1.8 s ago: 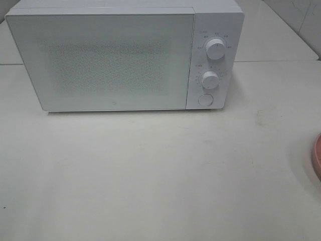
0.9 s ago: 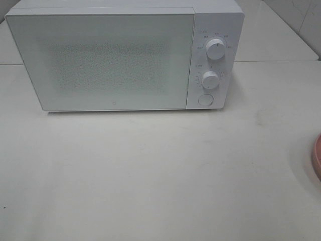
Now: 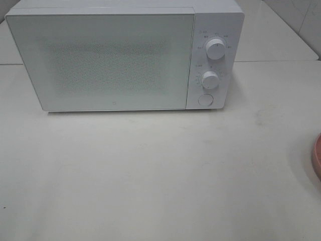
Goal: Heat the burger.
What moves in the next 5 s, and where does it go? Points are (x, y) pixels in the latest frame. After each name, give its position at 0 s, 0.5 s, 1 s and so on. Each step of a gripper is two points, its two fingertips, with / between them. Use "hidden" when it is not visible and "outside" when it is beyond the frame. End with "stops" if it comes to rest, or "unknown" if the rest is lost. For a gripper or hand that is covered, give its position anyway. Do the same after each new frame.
black robot gripper: outside outside (298, 64)/(320, 58) (287, 58)/(313, 54) (264, 65)/(301, 59) (248, 78)/(290, 71) (234, 103)/(278, 97) (227, 116)/(269, 116) (233, 108)/(259, 125) (237, 106)/(245, 130) (231, 110)/(237, 127)

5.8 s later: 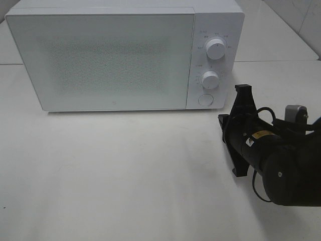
white microwave door: (107, 62) (107, 62) (107, 62) (107, 62) (107, 62) (98, 74) (77, 101) (64, 113) stops
black robot gripper: (221, 117)/(223, 122) (215, 111)/(217, 115) (209, 105)/(210, 109) (203, 99)/(204, 102) (203, 99)/(204, 102) (202, 97)/(203, 101) (201, 97)/(202, 100) (201, 96)/(202, 100) (202, 96)/(203, 99) (209, 95)/(210, 98) (207, 111)/(208, 114)

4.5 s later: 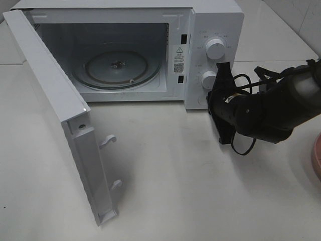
black robot gripper: (209, 95)/(210, 98) (207, 111)/(208, 114) (212, 129)/(214, 132) (235, 154)/(239, 155) (267, 167)/(283, 163) (294, 174)/(320, 165) (298, 175)/(320, 164) (303, 177)/(320, 162) (301, 183)/(320, 166) (310, 180)/(320, 171) (317, 178)/(320, 172)

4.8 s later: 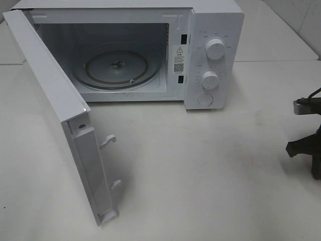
pink plate: hidden hidden hidden hidden hidden hidden (316, 135) (296, 131) (266, 131) (230, 136) (201, 136)
burger: hidden hidden hidden hidden hidden hidden hidden (292, 101) (266, 102) (218, 108) (184, 110)
black robot gripper: (316, 178)/(320, 172) (319, 178)/(320, 172) (320, 171)/(320, 165) (319, 165)/(320, 159) (319, 162)/(320, 156) (319, 162)/(320, 155) (313, 155)/(315, 146) (295, 144)/(298, 133) (276, 134)/(278, 122) (246, 132)/(245, 121) (220, 130)/(218, 119)

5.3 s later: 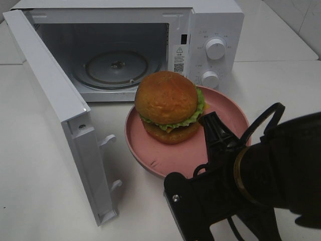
pink plate: (188, 133) (176, 124) (170, 122) (158, 115) (143, 107) (130, 99) (124, 92) (118, 83) (114, 74) (116, 67) (116, 68)
burger: (170, 107) (156, 100) (152, 99) (143, 91) (130, 84) (119, 77) (112, 73) (107, 65) (103, 56) (106, 51) (107, 52)
black robot gripper: (210, 127)/(207, 115) (202, 112)/(199, 102) (200, 104)/(198, 94) (190, 91)/(189, 81) (172, 83)/(170, 73) (154, 75)/(153, 65) (142, 68)/(141, 60) (131, 60)/(130, 52) (124, 54)/(123, 47) (126, 51)/(125, 44) (126, 59)/(124, 41)

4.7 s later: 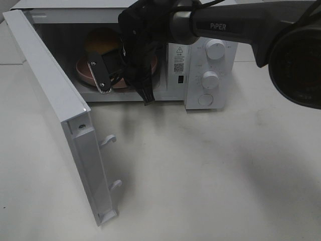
black robot gripper: (126, 52)/(125, 44) (125, 64)/(123, 38) (133, 73)/(131, 39) (151, 86)/(148, 40) (177, 103)/(176, 47) (213, 123)/(230, 65) (271, 163)/(295, 98) outside outside outside outside

